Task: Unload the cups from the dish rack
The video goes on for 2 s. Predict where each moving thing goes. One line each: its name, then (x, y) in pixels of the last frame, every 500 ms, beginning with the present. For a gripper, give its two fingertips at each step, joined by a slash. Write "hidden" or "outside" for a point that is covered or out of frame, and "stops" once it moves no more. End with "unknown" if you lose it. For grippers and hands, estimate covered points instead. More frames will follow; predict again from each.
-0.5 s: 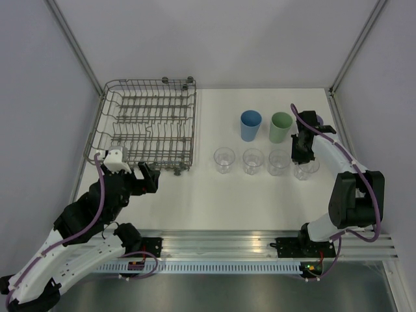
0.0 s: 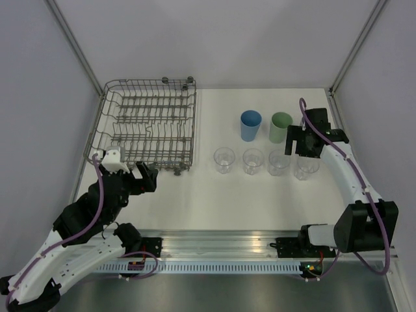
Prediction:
robot's left gripper: (132, 170)/(156, 169) (116, 167)/(141, 160) (111, 165)/(138, 160) (91, 173)/(120, 168) (86, 184)/(114, 180)
robot's right gripper: (289, 153)/(312, 156) (294, 147)/(320, 149) (308, 153)/(337, 154) (315, 163)/(345, 163) (318, 167)/(348, 167)

